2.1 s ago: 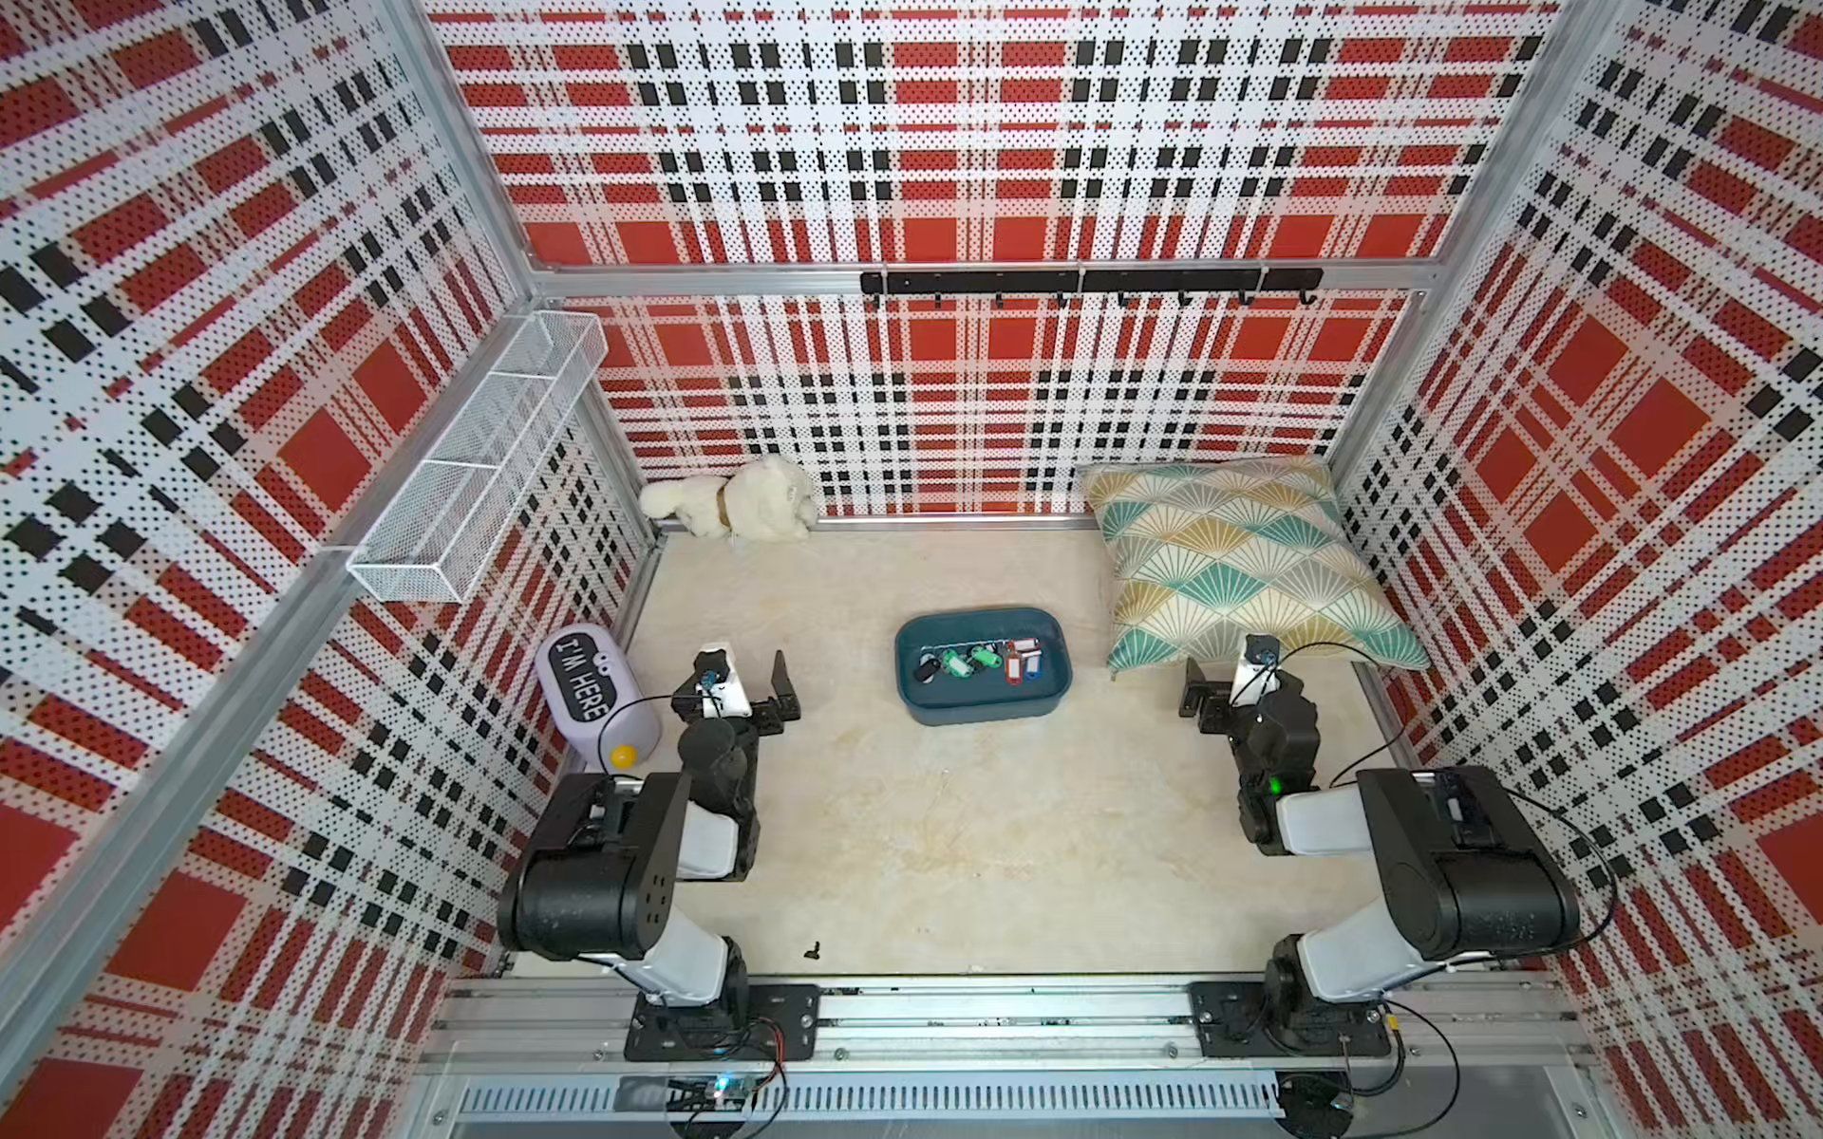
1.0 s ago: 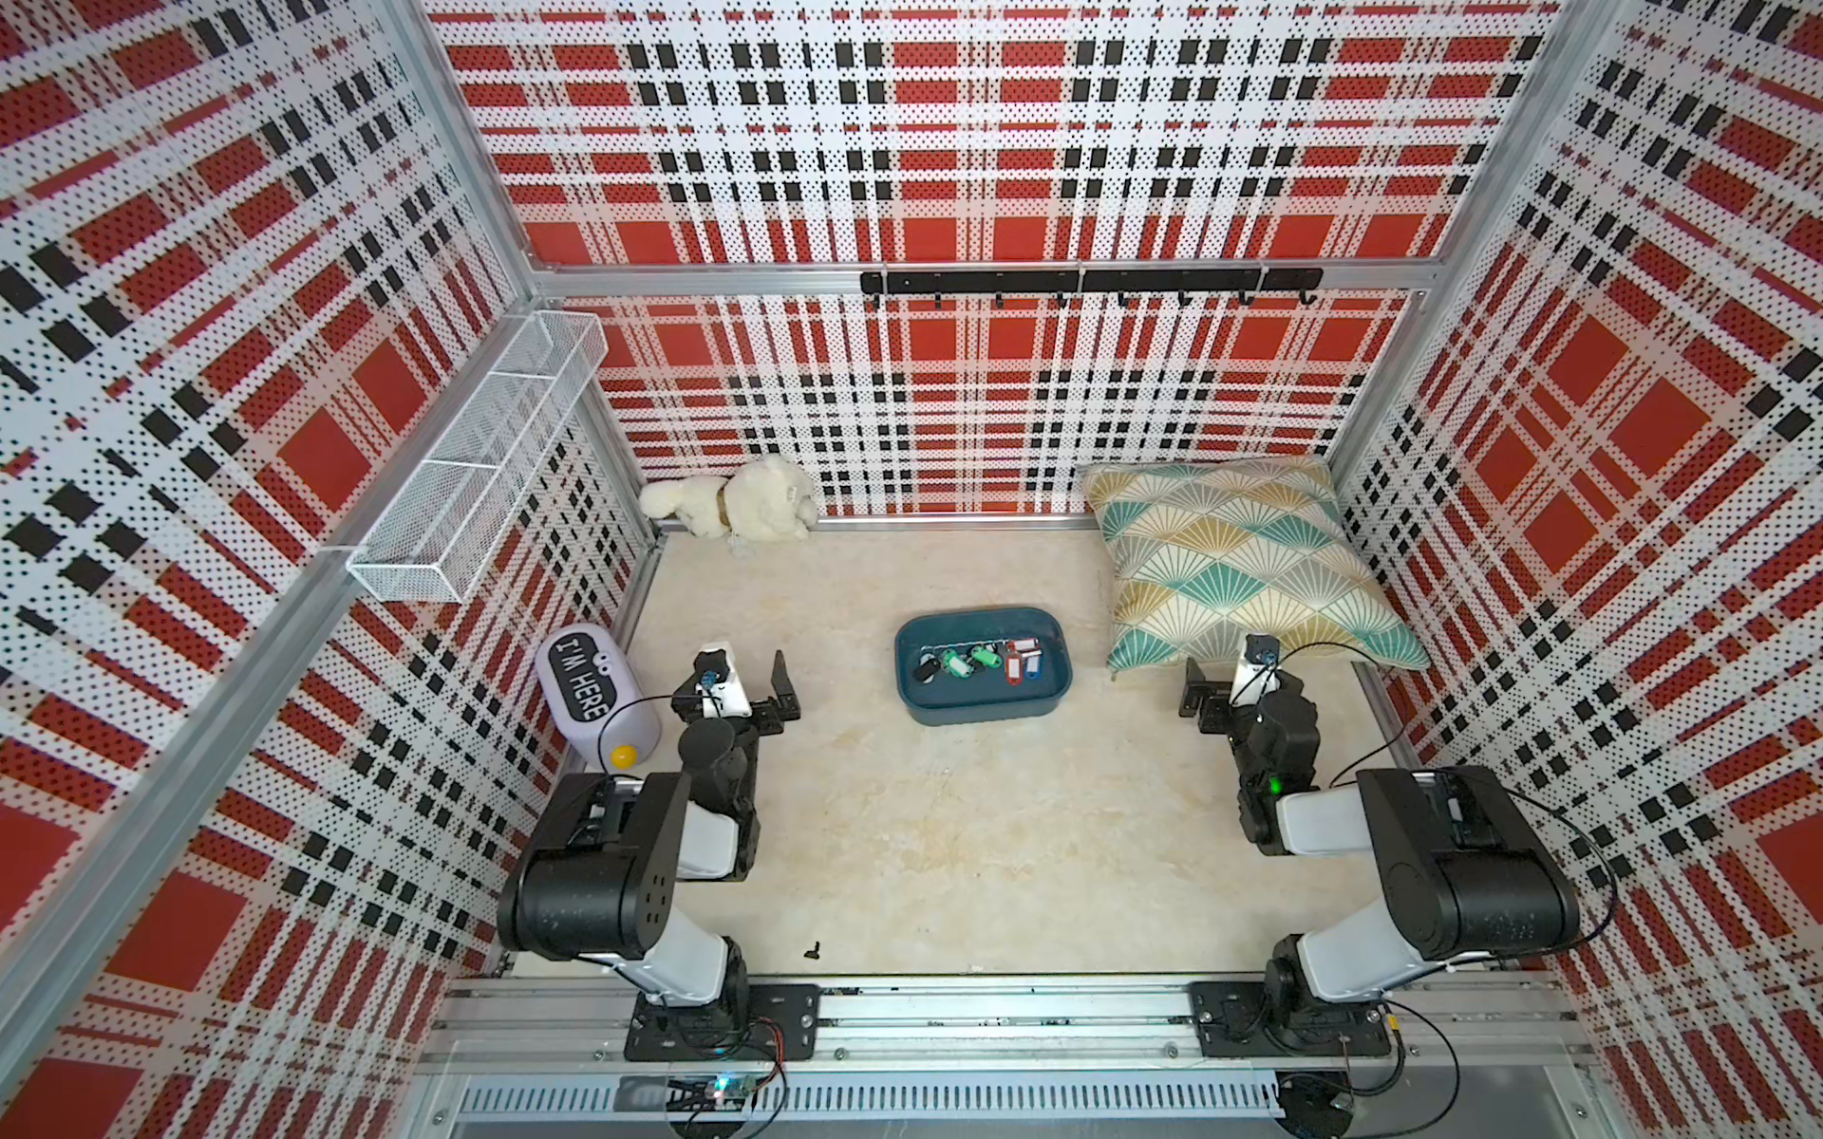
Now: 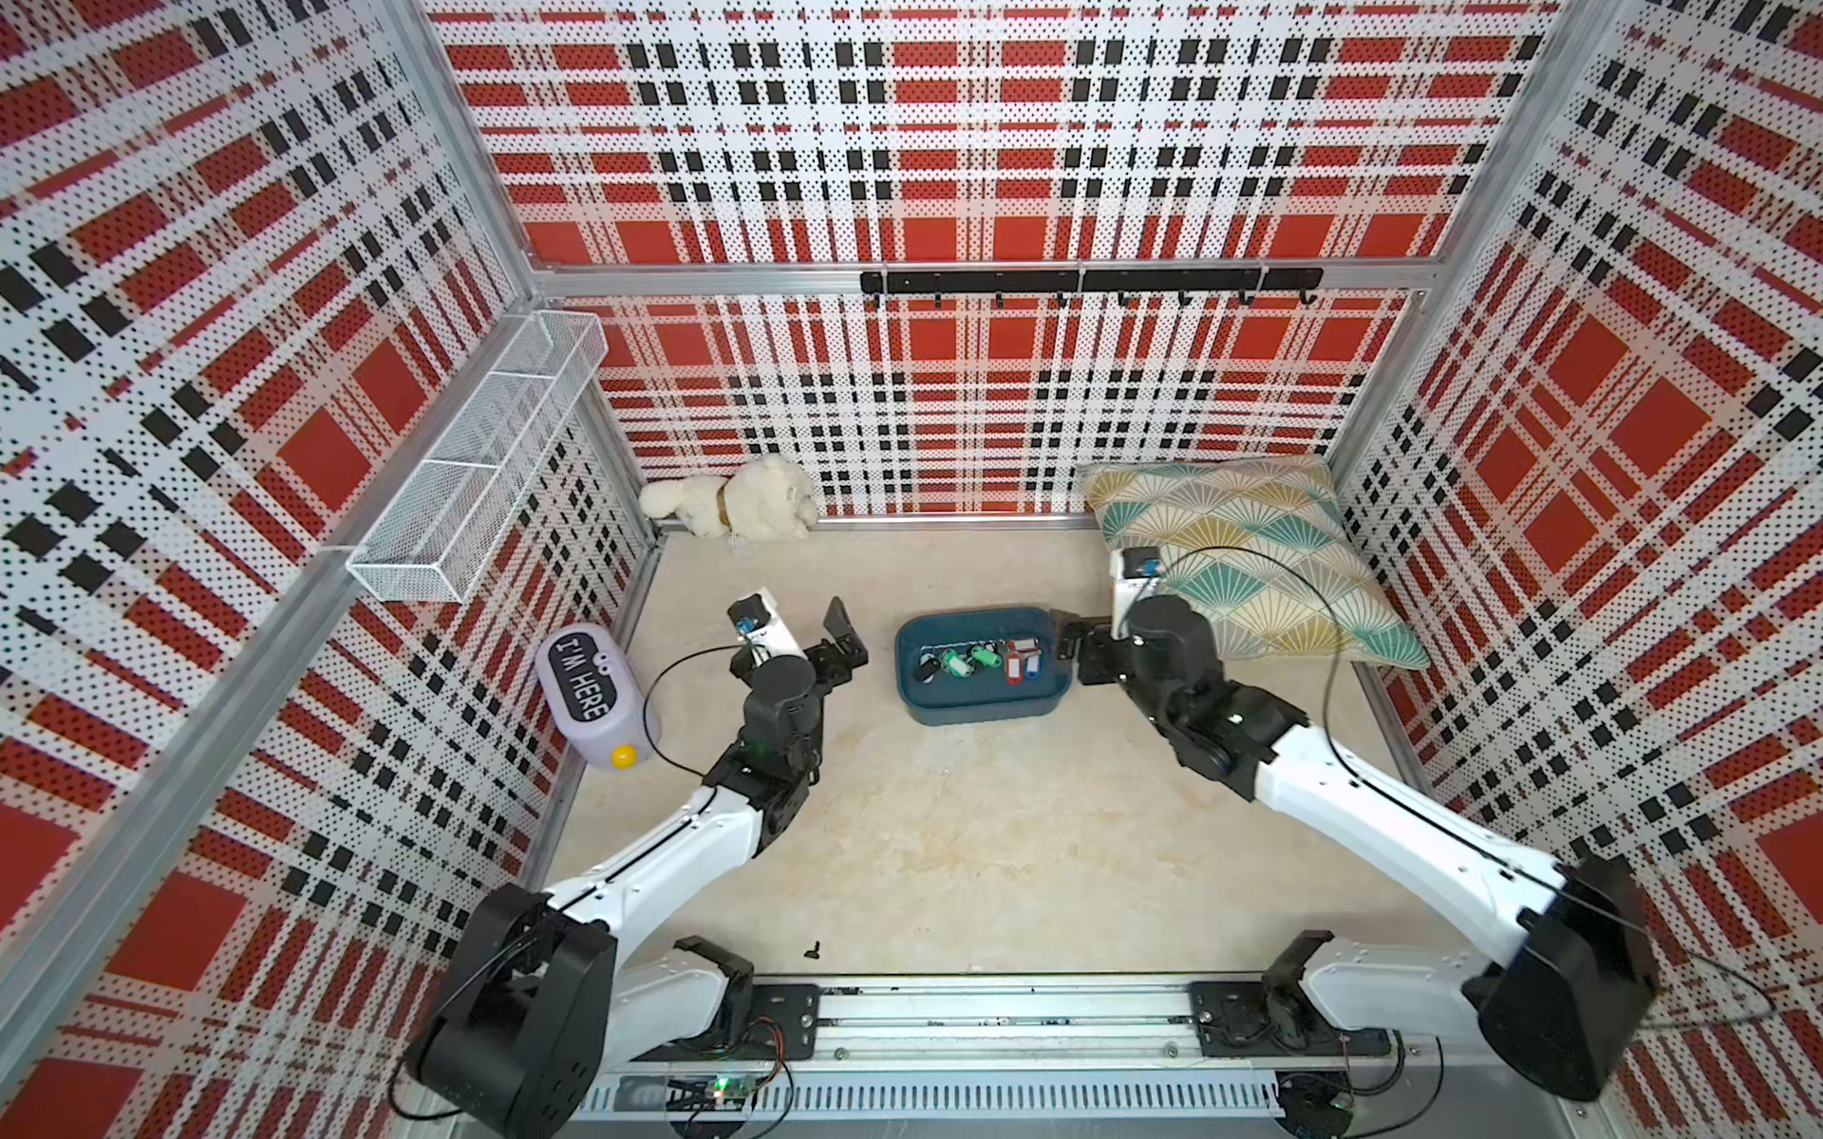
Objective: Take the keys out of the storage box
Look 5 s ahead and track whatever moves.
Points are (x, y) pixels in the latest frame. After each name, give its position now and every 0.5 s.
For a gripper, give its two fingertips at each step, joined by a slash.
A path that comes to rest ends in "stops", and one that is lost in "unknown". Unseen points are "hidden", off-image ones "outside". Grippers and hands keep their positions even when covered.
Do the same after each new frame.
robot's left gripper: (770, 629)/(838, 602) (721, 659)/(778, 623) (735, 662)/(788, 628) (731, 668)/(784, 632) (728, 668)/(781, 632) (731, 665)/(783, 629) (745, 659)/(796, 627) (752, 659)/(803, 629) stops
robot's right gripper: (1053, 615)/(1128, 610) (967, 658)/(1021, 642) (943, 655)/(973, 645) (932, 651)/(958, 643) (938, 650)/(947, 648) (945, 640)/(951, 638) (952, 627)/(958, 625) (954, 640)/(961, 638) (952, 635)/(978, 625) (960, 658)/(987, 647) (973, 657)/(979, 654)

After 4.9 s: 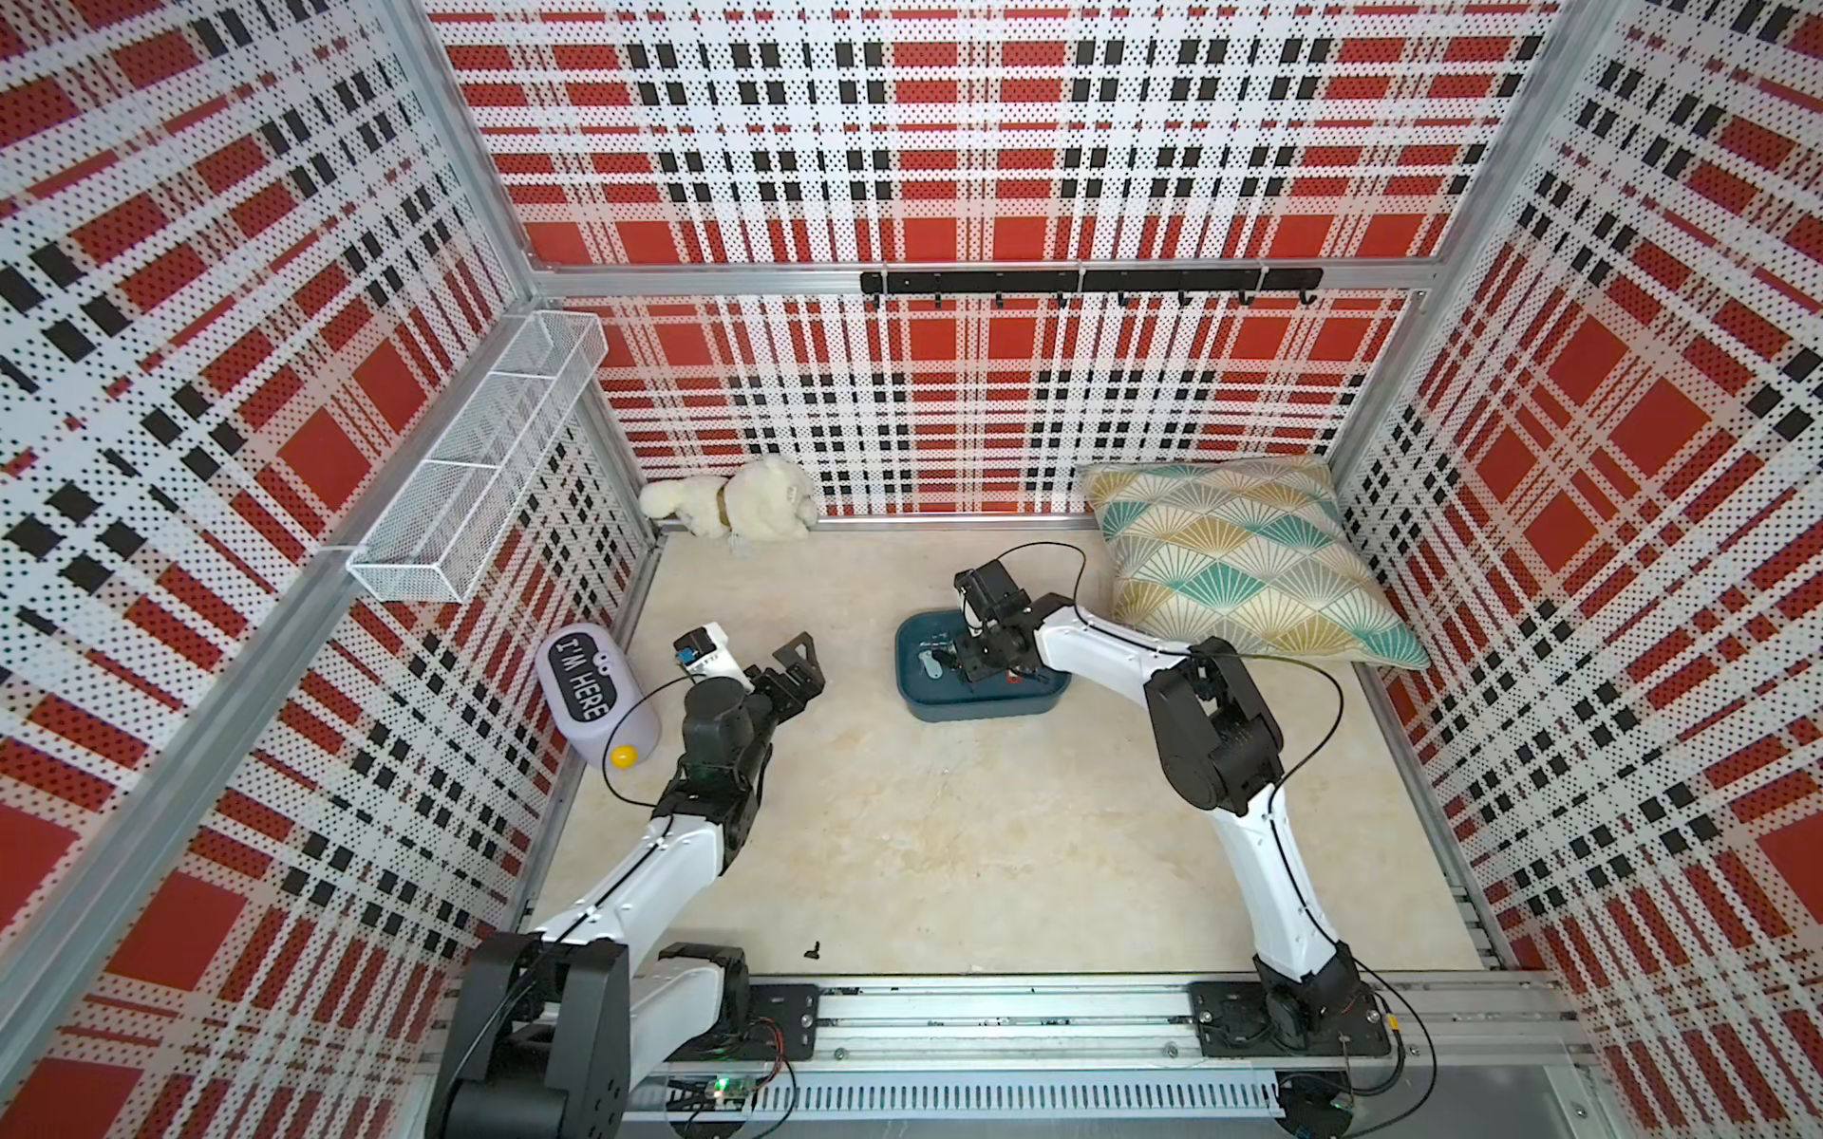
key with green tag: hidden hidden hidden hidden hidden hidden hidden (986, 635) (1011, 658) (1054, 748) hidden
robot's left gripper: (756, 670)/(807, 638) (756, 670)/(807, 638) (756, 670)/(807, 638) (755, 669)/(807, 638) (750, 669)/(801, 637) (746, 670)/(797, 636) (746, 669)/(797, 636) (751, 668)/(803, 636) (814, 655)/(870, 637) (863, 647)/(928, 636) (850, 664)/(917, 648)
robot's right gripper: (969, 658)/(982, 654) (977, 652)/(980, 651) (974, 630)/(985, 626) (963, 652)/(1003, 638) (969, 652)/(995, 643) (979, 644)/(984, 642) (982, 635)/(986, 634) (988, 632)/(993, 631) (1019, 681)/(1024, 679) (1069, 798)/(1074, 797) (1046, 779)/(1050, 777)

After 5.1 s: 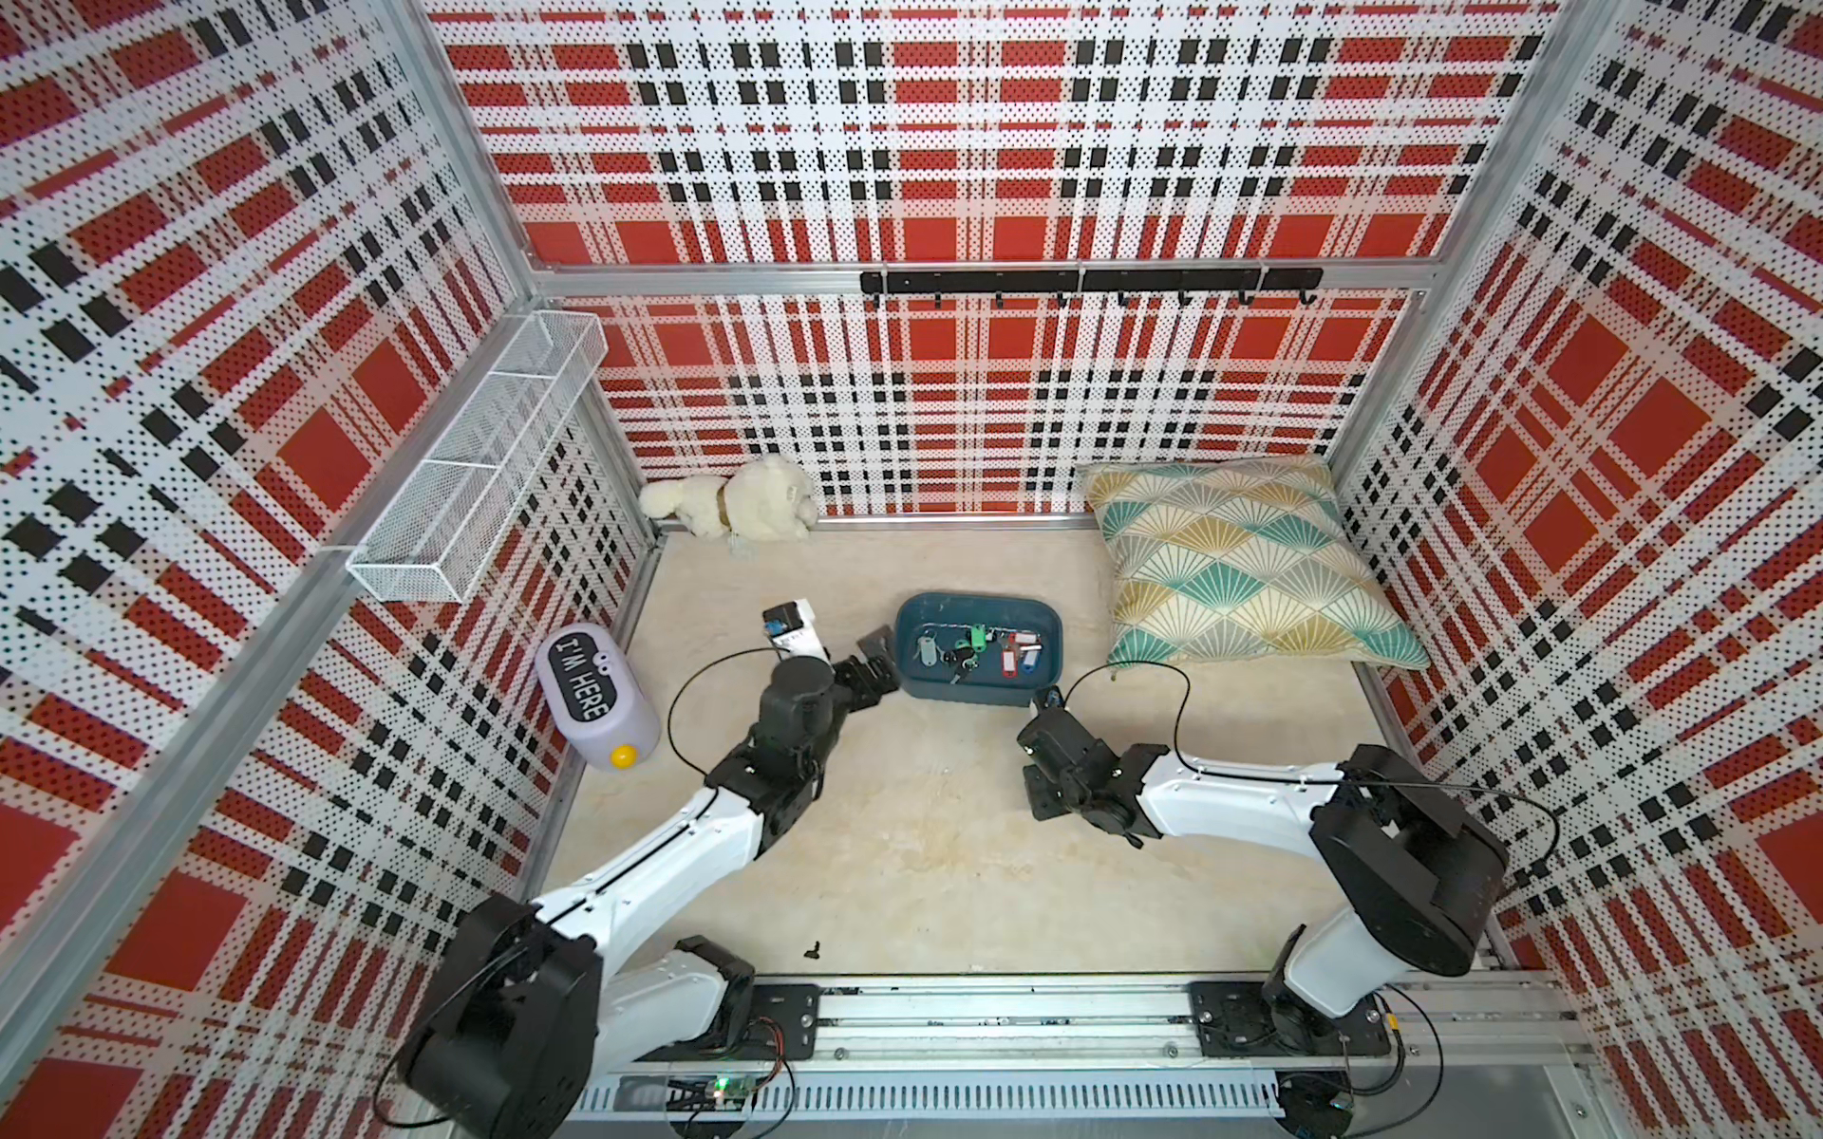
robot's left gripper: (829, 653)/(890, 632) (853, 643)/(910, 625) (885, 650)/(942, 636) (901, 666)/(959, 654) (897, 645)/(961, 633) (960, 612)/(1010, 615) (961, 616)/(998, 617) (974, 625)/(995, 626) (982, 622)/(983, 622) (981, 581)/(991, 580) (968, 617)/(1010, 618)
robot's right gripper: (1043, 777)/(1048, 776) (1038, 777)/(1060, 771) (1030, 751)/(1099, 735) (1059, 742)/(1130, 732) (1064, 744)/(1136, 734) (1085, 738)/(1157, 733) stops

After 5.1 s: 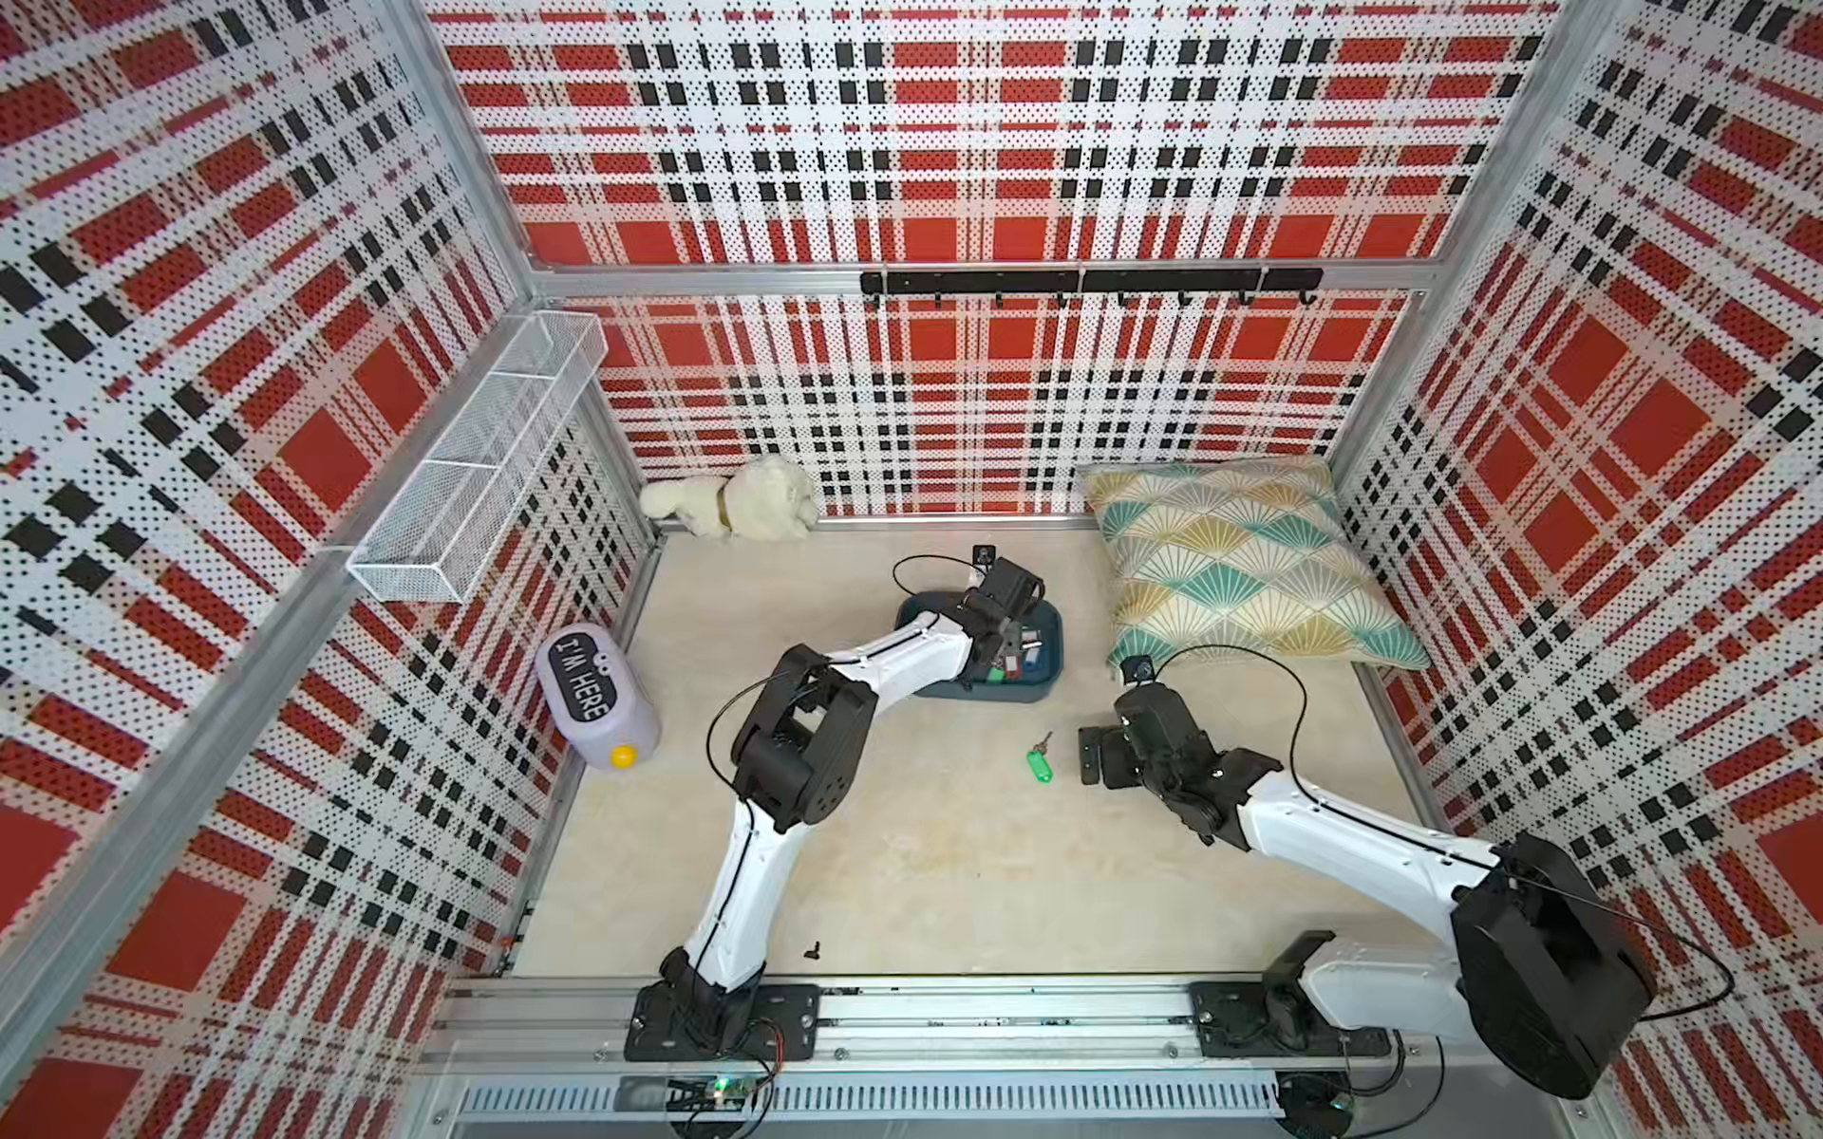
robot's left gripper: (964, 624)/(1006, 625) (827, 591)/(890, 565) (800, 644)/(858, 617) (800, 642)/(858, 614) (798, 640)/(856, 613) (799, 639)/(858, 612) (805, 645)/(860, 615) (819, 647)/(872, 617) (860, 653)/(914, 629) (888, 659)/(941, 639) (892, 683)/(945, 663)
robot's right gripper: (1082, 739)/(1152, 731) (952, 677)/(999, 636) (935, 694)/(958, 660) (937, 691)/(940, 686) (920, 691)/(922, 687) (914, 696)/(916, 692) (931, 703)/(933, 693) (951, 698)/(965, 677) (1013, 702)/(1066, 688) (1018, 676)/(1066, 674) (1015, 651)/(1060, 650)

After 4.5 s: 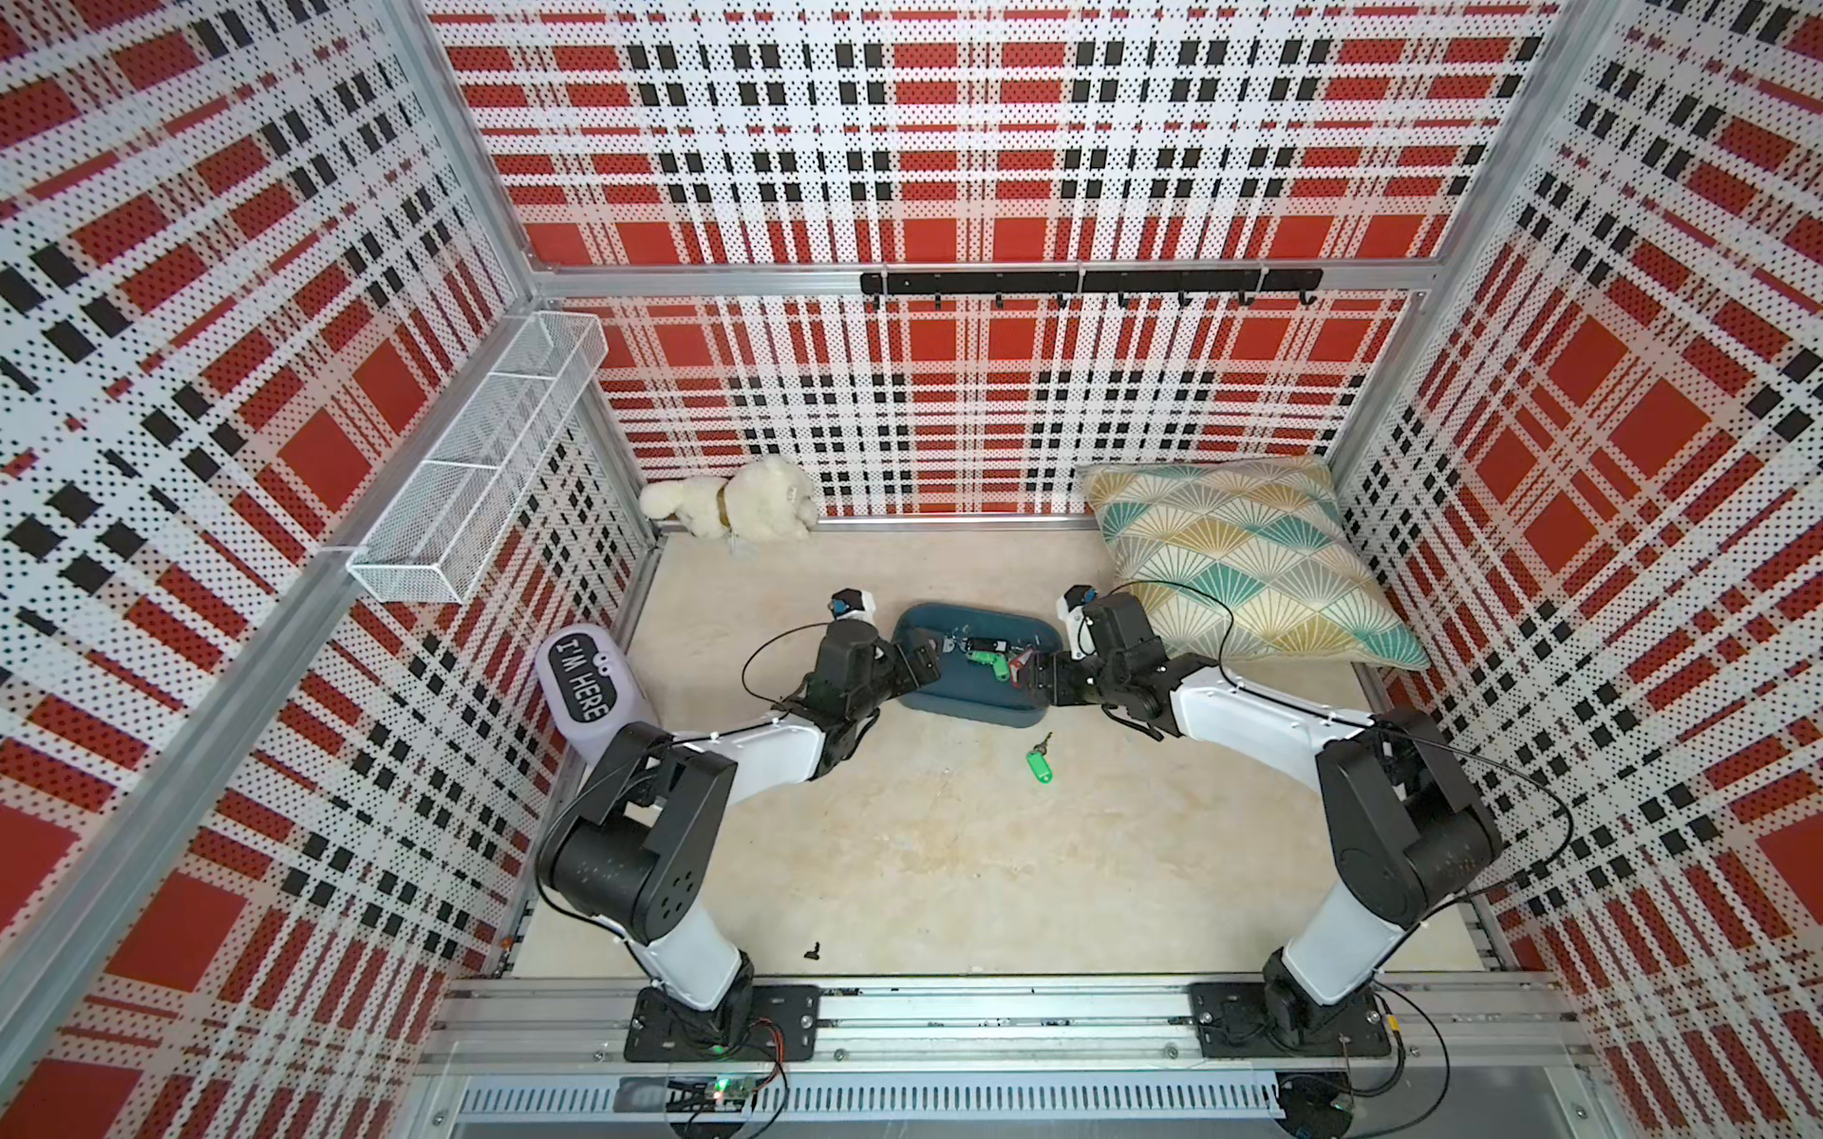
robot's left gripper: (888, 659)/(941, 639) (892, 683)/(945, 663) (872, 648)/(924, 626) (904, 657)/(958, 640) (908, 674)/(960, 657) (845, 625)/(900, 602) (820, 653)/(877, 628) (820, 655)/(877, 630) (818, 659)/(875, 633) (816, 659)/(873, 634) (830, 660)/(887, 637)
robot's right gripper: (1018, 676)/(1066, 674) (1015, 651)/(1060, 650) (1033, 668)/(1077, 669) (1023, 669)/(1063, 671) (1012, 648)/(1053, 648) (993, 638)/(1040, 630) (945, 627)/(976, 623) (944, 636)/(966, 633) (953, 641)/(956, 641) (956, 622)/(959, 622) (979, 631)/(982, 630)

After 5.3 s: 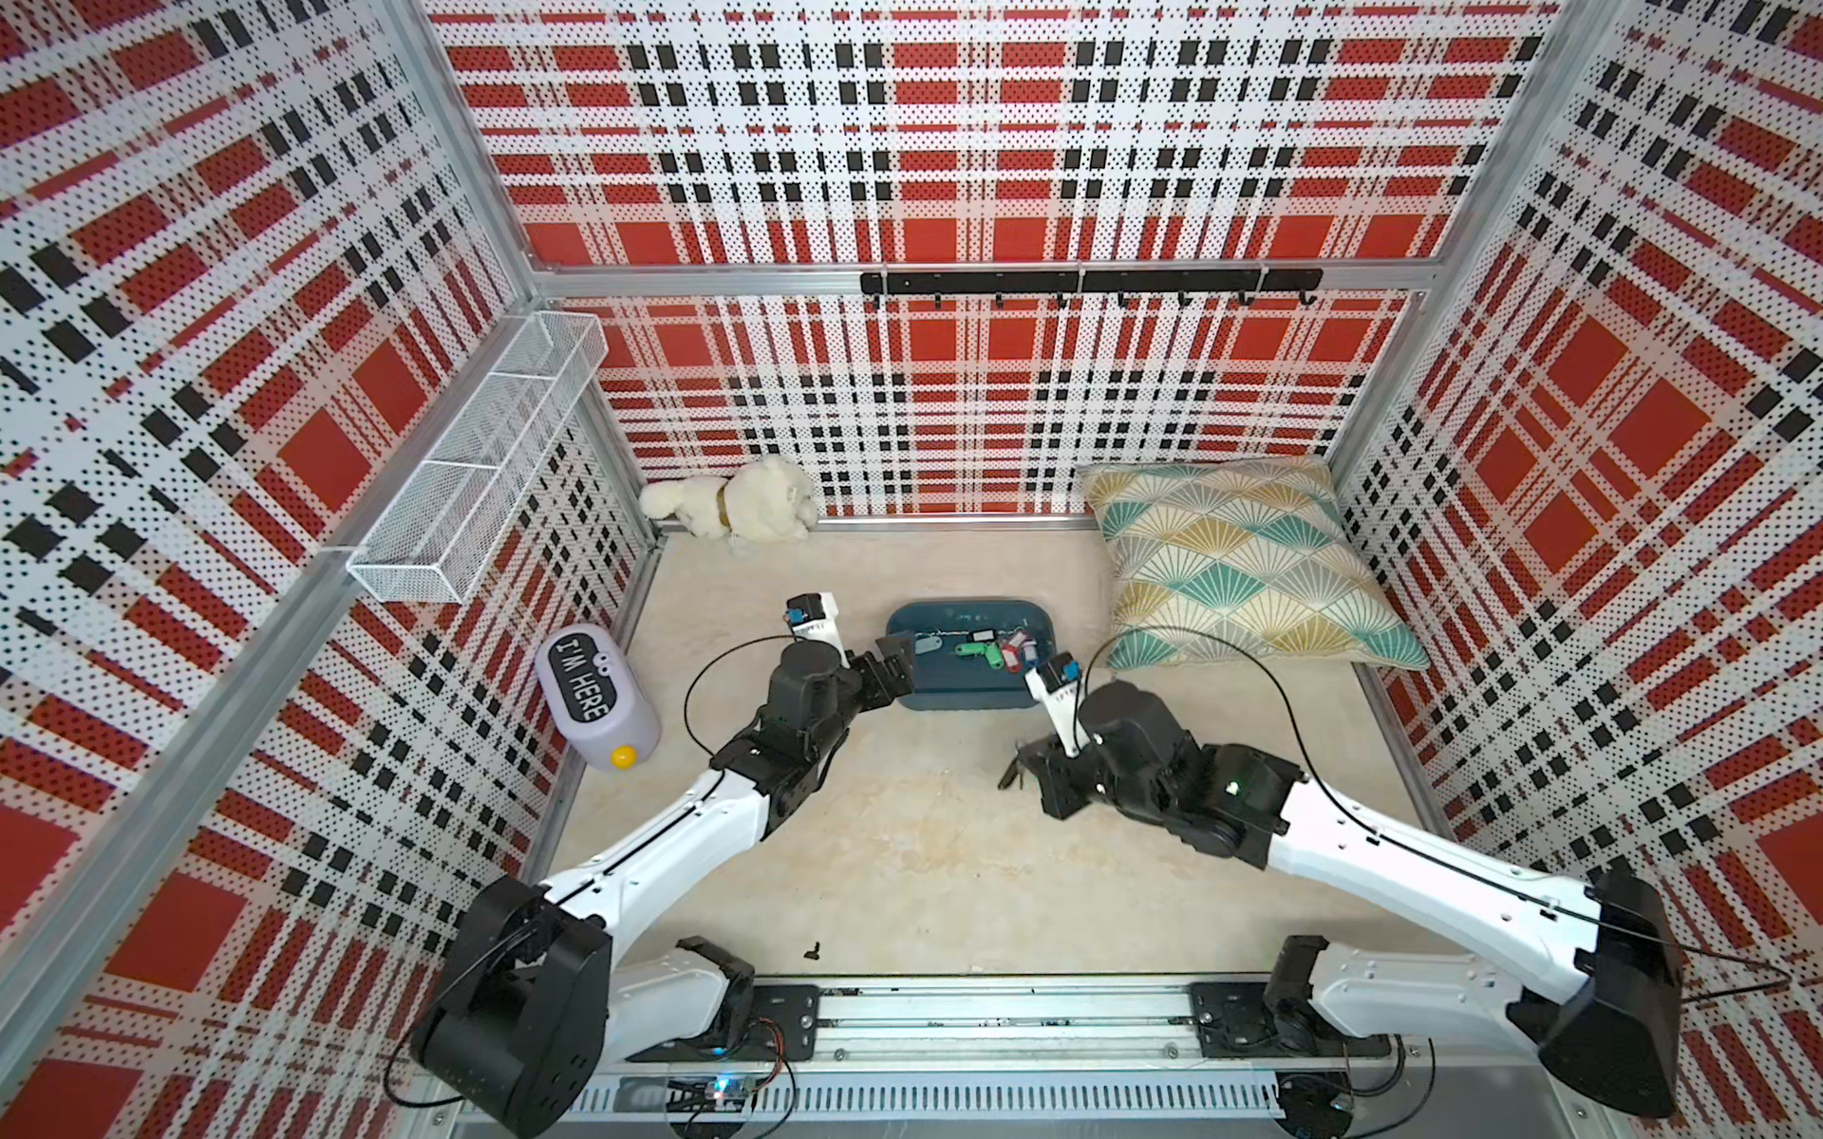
key with black tag: (1011, 772) (1043, 829) hidden hidden (1057, 820) stops
robot's left gripper: (854, 655)/(914, 637) (881, 660)/(945, 645) (884, 644)/(949, 631) (915, 621)/(982, 615) (966, 606)/(1016, 609) (977, 617)/(1018, 623) (986, 622)/(1014, 627) (993, 626)/(995, 626) (985, 595)/(987, 595) (979, 658)/(981, 658) (985, 757)/(987, 757)
robot's right gripper: (1021, 755)/(1025, 753) (1041, 829)/(1044, 827) (1063, 835)/(1067, 834) (1057, 830)/(1101, 818) (1115, 734)/(1191, 735) (1120, 744)/(1196, 745) (1118, 743)/(1194, 744) (1115, 742)/(1190, 742) (1109, 744)/(1183, 742) (1107, 731)/(1181, 729) (1106, 712)/(1180, 712)

